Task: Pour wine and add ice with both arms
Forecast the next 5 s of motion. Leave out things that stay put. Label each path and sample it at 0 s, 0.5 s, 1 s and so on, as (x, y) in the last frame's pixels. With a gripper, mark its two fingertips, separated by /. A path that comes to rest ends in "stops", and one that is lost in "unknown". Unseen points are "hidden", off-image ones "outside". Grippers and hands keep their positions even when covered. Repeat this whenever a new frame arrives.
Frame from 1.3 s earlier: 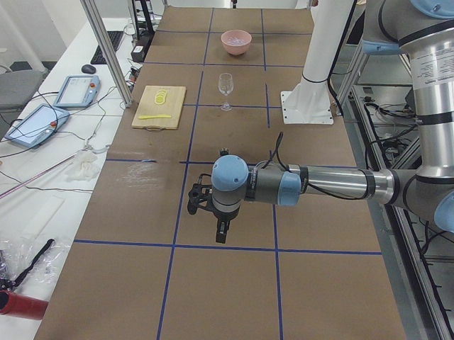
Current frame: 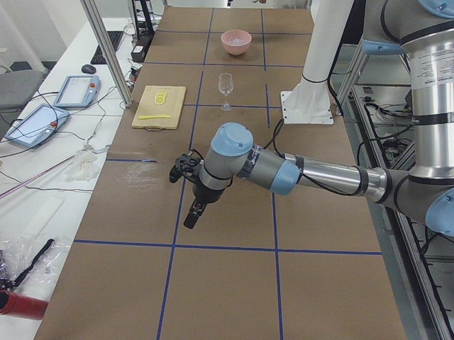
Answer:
robot's left gripper: (187, 225)/(200, 204) (163, 195)/(183, 180) (167, 167)/(186, 152) (179, 144)/(193, 129) (196, 143)/(204, 128) (211, 150)/(216, 135) (220, 159)/(224, 144) (224, 166)/(227, 152) (223, 165)/(225, 157) stops

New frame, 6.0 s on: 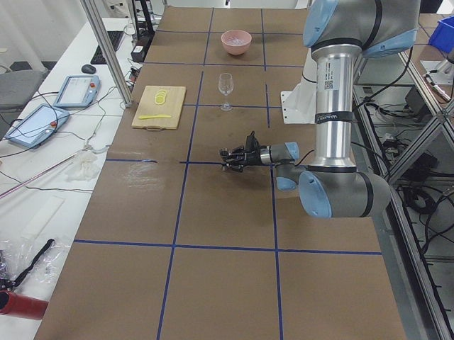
steel jigger: (224, 159) (224, 159) (224, 159) (224, 157) (223, 143) (223, 122) (223, 105) (222, 97) (221, 90) (220, 84) (219, 82)
robot's left gripper: (222, 164)/(223, 159) (222, 164)/(223, 159) (222, 163)/(223, 158) (222, 161)/(223, 158) (222, 154)/(223, 151) (222, 128)/(223, 126) (220, 104)/(222, 102) (220, 90)/(222, 89) (219, 87)/(221, 87) (218, 86)/(220, 87) (216, 83)/(218, 85)

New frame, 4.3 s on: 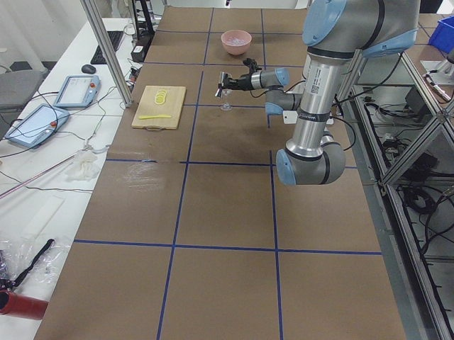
steel jigger: (221, 85) (219, 83) (219, 80) (219, 78) (219, 76) (218, 74) (216, 71) (215, 83) (214, 102) (213, 121) (211, 140)
robot's left gripper: (219, 87)/(221, 88) (216, 84)/(218, 86) (216, 82)/(218, 85) (216, 78)/(217, 82) (216, 76)/(217, 79) (215, 74)/(216, 77) (213, 70)/(215, 73) (213, 77)/(215, 77) (212, 100)/(214, 99) (212, 125)/(213, 122) (208, 148)/(209, 145)

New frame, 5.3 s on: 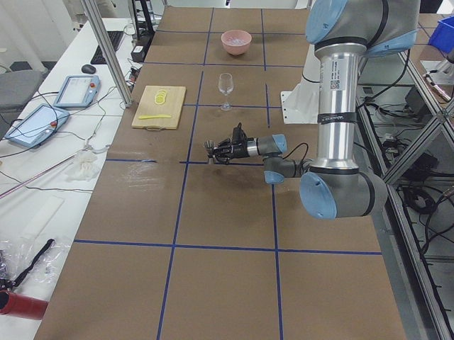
steel jigger: (210, 152) (213, 157) (216, 158) (219, 159) (221, 159) (221, 159) (221, 159) (221, 159) hidden (221, 159) (221, 159)
robot's left gripper: (208, 156)/(209, 153) (212, 162)/(213, 159) (217, 163)/(217, 159) (218, 163)/(219, 159) (217, 165)/(220, 150) (215, 157)/(218, 141) (208, 152)/(214, 138) (184, 159)/(196, 147) (157, 181)/(174, 168) (166, 228)/(182, 210) (203, 259)/(214, 234)

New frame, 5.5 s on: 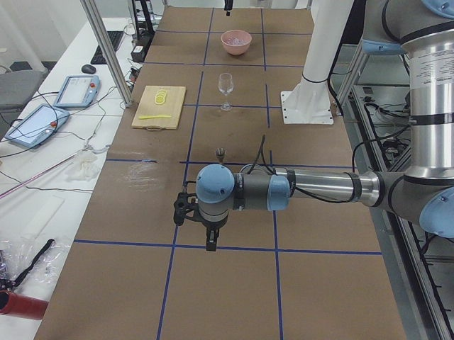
clear ice cube: (237, 41) (237, 41) (237, 41) (237, 41) (237, 41) (236, 42) (232, 49) (228, 55) (225, 62) (226, 69) (227, 77)
robot's left gripper: (212, 245)/(216, 218) (211, 240)/(214, 213) (209, 238)/(213, 212) (209, 238)/(212, 211) (208, 237)/(212, 211) (208, 237)/(212, 210) (208, 237)/(212, 210) (207, 234)/(212, 208) stops
robot's right gripper: (227, 16)/(225, 11) (231, 33)/(230, 27) (233, 41)/(232, 35) (235, 43)/(234, 37) (236, 44)/(235, 40) (236, 41)/(235, 39) (228, 41)/(227, 39) (223, 48)/(222, 47) (222, 63)/(222, 61) (223, 71)/(223, 68) (225, 73)/(225, 70)

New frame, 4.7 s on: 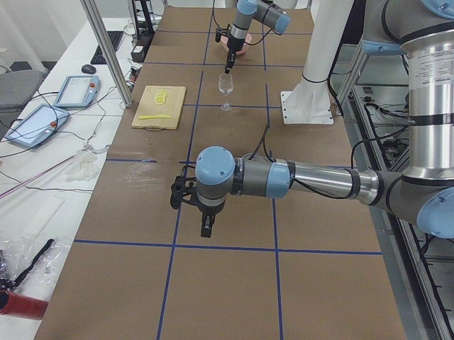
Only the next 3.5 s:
clear ice cube: (227, 73) (226, 80) (226, 87) stops
robot's left gripper: (207, 231)/(211, 205) (207, 232)/(212, 205) (208, 232)/(212, 206) (207, 239)/(211, 213) (206, 243)/(211, 217) (208, 244)/(213, 218) (210, 245)/(214, 219) (213, 247)/(217, 221)
robot's right gripper: (224, 72)/(225, 70) (225, 74)/(225, 69) (227, 74)/(227, 65) (220, 59)/(220, 50) (217, 36)/(214, 28) (227, 14)/(226, 6) (234, 6)/outside (236, 6)/outside

